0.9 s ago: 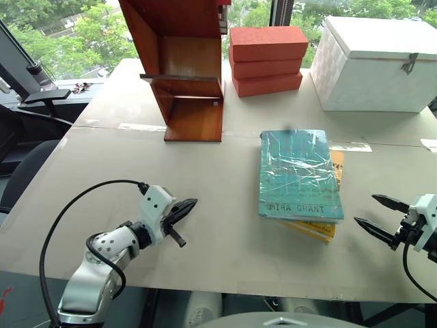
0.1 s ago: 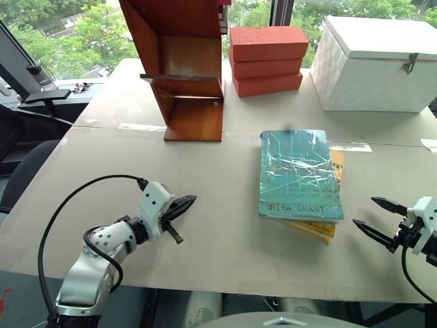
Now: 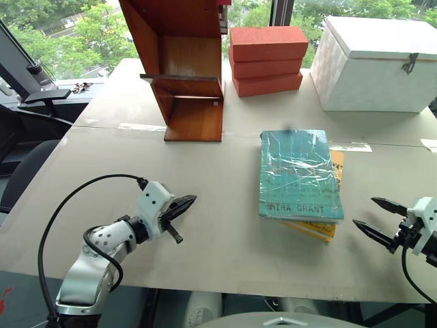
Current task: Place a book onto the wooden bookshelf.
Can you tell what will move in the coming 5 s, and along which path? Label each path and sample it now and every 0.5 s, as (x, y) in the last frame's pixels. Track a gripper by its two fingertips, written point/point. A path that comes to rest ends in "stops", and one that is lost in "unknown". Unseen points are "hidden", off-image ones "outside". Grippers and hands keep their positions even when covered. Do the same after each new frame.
teal plastic-wrapped book: (298, 174) (296, 173) (295, 172) (295, 172) (295, 172) (295, 172) (289, 173) (289, 173) (290, 174) (291, 170) (302, 78)
left gripper: (197, 196)/(191, 198) (197, 196)/(191, 198) (199, 192)/(193, 194) (203, 184)/(196, 179) (199, 190)/(193, 165) (195, 195)/(191, 163) (192, 194)/(187, 162) (227, 185)/(216, 169) (268, 179)/(258, 178) (274, 176)/(270, 178) (277, 100)/(274, 105)
right gripper: (352, 220)/(371, 198) (353, 220)/(372, 199) (356, 209)/(377, 190) (358, 176)/(383, 164) (348, 166)/(357, 161) (327, 163)/(330, 161) (320, 167)/(322, 165) (350, 174)/(361, 162) (364, 208)/(378, 183) (366, 214)/(383, 185) (373, 176)/(392, 150)

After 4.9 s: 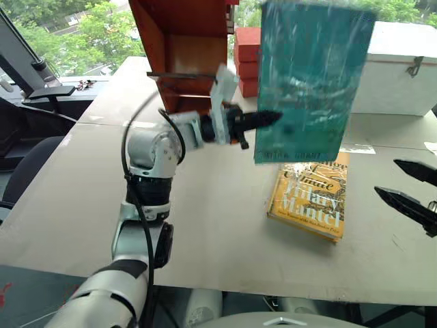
teal plastic-wrapped book: (309, 86) (274, 44) (249, 53) (223, 62) (199, 69) (203, 69) (208, 70) (213, 67) (204, 65) (205, 67) (192, 70)
left gripper: (282, 115)/(279, 119) (258, 42)/(255, 49) (232, 52)/(231, 53) (206, 61)/(207, 56) (178, 69)/(180, 57) (199, 88)/(193, 80) (220, 108)/(206, 102) (285, 92)/(279, 93) (280, 67)/(276, 68) (277, 79)/(274, 80) (234, 140)/(229, 139)
right gripper: (374, 187)/(393, 161) (369, 133)/(387, 109) (367, 127)/(385, 103) (366, 121)/(383, 97) (365, 119)/(381, 96) (366, 125)/(383, 103) (367, 131)/(385, 109) (368, 127)/(388, 103) (369, 126)/(389, 102) (367, 131)/(384, 107) (363, 203)/(382, 184)

